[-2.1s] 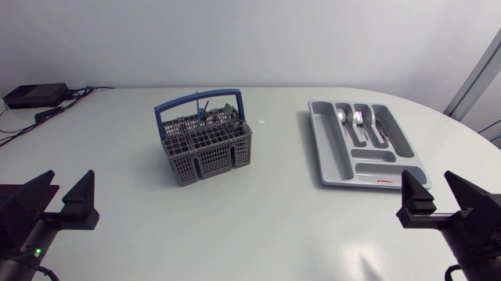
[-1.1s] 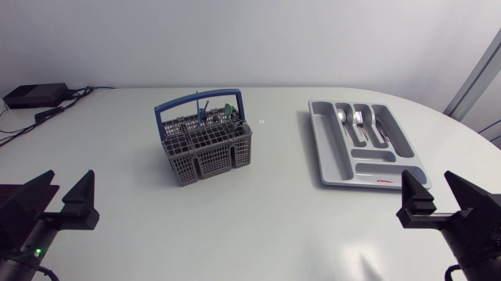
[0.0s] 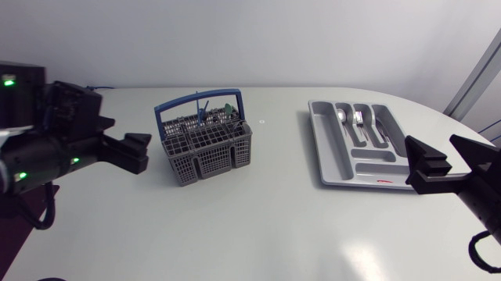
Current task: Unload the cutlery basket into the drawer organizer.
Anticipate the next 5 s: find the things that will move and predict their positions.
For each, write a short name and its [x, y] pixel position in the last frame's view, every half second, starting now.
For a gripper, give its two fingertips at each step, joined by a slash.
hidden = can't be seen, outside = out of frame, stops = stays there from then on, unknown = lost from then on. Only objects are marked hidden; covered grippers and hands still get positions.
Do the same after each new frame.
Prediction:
robot's left gripper: [116, 128]/[155, 145] [183, 120]/[214, 146] [211, 122]/[238, 147] [223, 119]/[244, 138] [224, 124]/[237, 136] [228, 122]/[238, 130] [233, 126]/[238, 130] [233, 126]/[236, 128] [234, 125]/[236, 127] [236, 121]/[238, 123] [230, 119]/[232, 121]
robot's right gripper: [402, 139]/[450, 139] [380, 143]/[423, 141] [365, 136]/[406, 136] [356, 135]/[396, 135] [356, 136]/[395, 135] [356, 136]/[395, 135] [356, 136]/[396, 135] [356, 140]/[396, 139] [358, 141]/[397, 139] stops

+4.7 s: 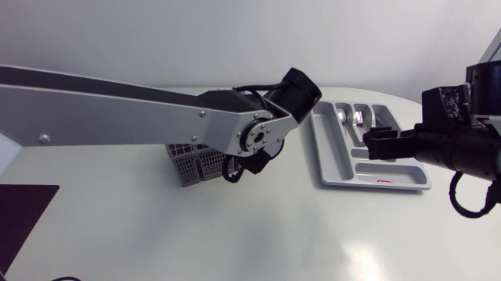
metal spoon: hidden hidden hidden [271, 119] [278, 131] [286, 142] [292, 152] [300, 154] [339, 160] [373, 169] [385, 171]
robot's left gripper: [236, 121]/[238, 123] [225, 114]/[228, 116] [209, 84]/[212, 87] [247, 108]/[250, 111] [269, 138]/[272, 140] [271, 139]/[274, 140] [272, 142]/[276, 144] [260, 132]/[276, 140] [231, 89]/[260, 101] [243, 106]/[252, 142] [243, 119]/[233, 154]
robot's right gripper: [361, 139]/[401, 137] [359, 141]/[399, 139] [346, 141]/[386, 131] [312, 171]/[339, 134] [293, 165]/[306, 141] [289, 158]/[298, 143] [286, 156]/[289, 149] [286, 158]/[287, 157] [320, 163]/[320, 163] [368, 176]/[368, 175] [378, 176]/[378, 175]

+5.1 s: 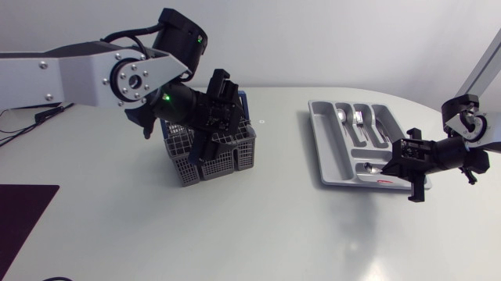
white plastic spoon: [247, 139] [247, 139] [247, 139] [247, 139] [247, 134] [247, 129] [245, 124] [242, 127] [272, 116] [301, 104] [320, 121]
robot's left gripper: [243, 120]/[232, 155] [251, 129]/[234, 160] [259, 116]/[241, 141] [257, 123]/[244, 139] [252, 131]/[248, 136] [250, 132]/[248, 134] [246, 116]/[245, 118] [240, 119]/[239, 121] [240, 108]/[239, 111] [289, 95]/[291, 98] [306, 124]/[309, 125]
robot's right gripper: [381, 175]/[381, 175] [382, 182]/[383, 165] [377, 187]/[381, 156] [363, 194]/[367, 160] [362, 194]/[366, 160] [362, 198]/[366, 163] [356, 189]/[363, 152] [346, 189]/[355, 150] [346, 187]/[358, 148] [331, 176]/[353, 140] [328, 137]/[353, 110]

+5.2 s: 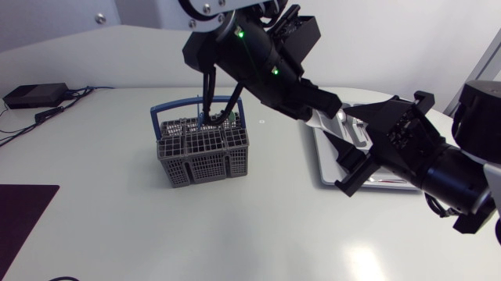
white plastic spoon: [327, 128] [328, 129] [329, 129] [330, 131] [326, 142] [350, 152] [379, 161] [386, 171] [387, 178] stops
robot's left gripper: [307, 125]/[310, 126] [307, 125]/[310, 126] [309, 124]/[312, 126] [310, 127]/[313, 128] [305, 109]/[328, 119] [216, 70]/[249, 86] [150, 111]/[178, 134] [136, 140]/[162, 162] [140, 131]/[167, 154] [163, 150]/[180, 163] [163, 156]/[168, 159]
robot's right gripper: [322, 134]/[343, 112] [320, 134]/[336, 116] [316, 137]/[328, 123] [318, 134]/[322, 130] [315, 141]/[316, 139] [362, 162]/[363, 160] [377, 168]/[377, 167] [378, 178]/[378, 173] [367, 164]/[372, 137] [320, 172]/[324, 140] [305, 166]/[312, 134]

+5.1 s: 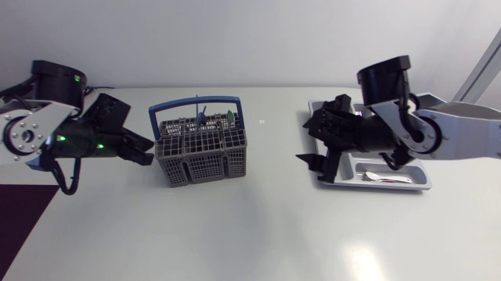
grey cutlery basket with blue handle: [200, 148] [200, 148] [200, 148] [200, 155] [201, 163] [201, 166] [201, 165] [209, 163] [222, 162] stops
green plastic spoon: [230, 126] [230, 126] [230, 126] [233, 138] [236, 149] [234, 159] [227, 166] [230, 172] [240, 173] stops
robot's left gripper: [152, 148]/[156, 151] [143, 162]/[147, 164] [153, 163]/[156, 165] [158, 146]/[162, 148] [146, 140]/[150, 142] [148, 183]/[150, 188] [163, 168]/[165, 172] [174, 153]/[176, 157] [181, 146]/[183, 150] [189, 177]/[191, 183] [207, 208]/[207, 215]
robot's right gripper: [296, 159]/[304, 128] [256, 117]/[271, 96] [237, 107]/[240, 104] [233, 129]/[234, 128] [257, 137]/[258, 135] [263, 153]/[264, 151] [251, 162]/[252, 161] [237, 185]/[238, 184] [242, 171]/[242, 169] [266, 133]/[267, 132] [263, 126]/[264, 125]

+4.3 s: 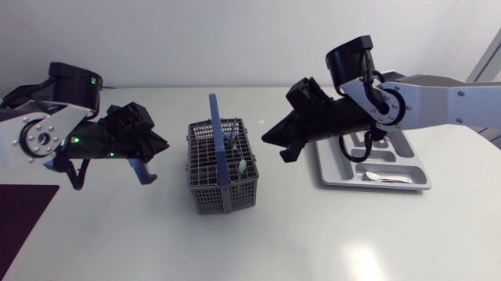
grey cutlery basket with blue handle: [222, 162] [221, 160] [221, 159] [220, 159] [215, 165] [213, 168] [212, 170] [214, 173] [213, 170] [206, 168] [209, 174]
green plastic spoon: [240, 173] [239, 171] [238, 170] [236, 171] [225, 182] [218, 187] [215, 189] [197, 192] [181, 182] [171, 173] [171, 178]
robot's left gripper: [168, 149]/[171, 154] [205, 213]/[205, 220] [196, 203]/[197, 209] [193, 204]/[195, 210] [186, 202]/[188, 208] [176, 201]/[178, 206] [173, 199]/[174, 205] [168, 188]/[170, 193] [167, 176]/[169, 180] [167, 171]/[169, 175] [167, 177]/[170, 182]
robot's right gripper: [261, 141]/[262, 140] [268, 128]/[269, 127] [252, 116]/[253, 115] [238, 111]/[239, 110] [242, 128]/[243, 127] [250, 127]/[251, 127] [251, 130]/[254, 128] [259, 149]/[262, 146] [258, 164]/[260, 161] [256, 177]/[259, 173] [258, 191]/[261, 186]

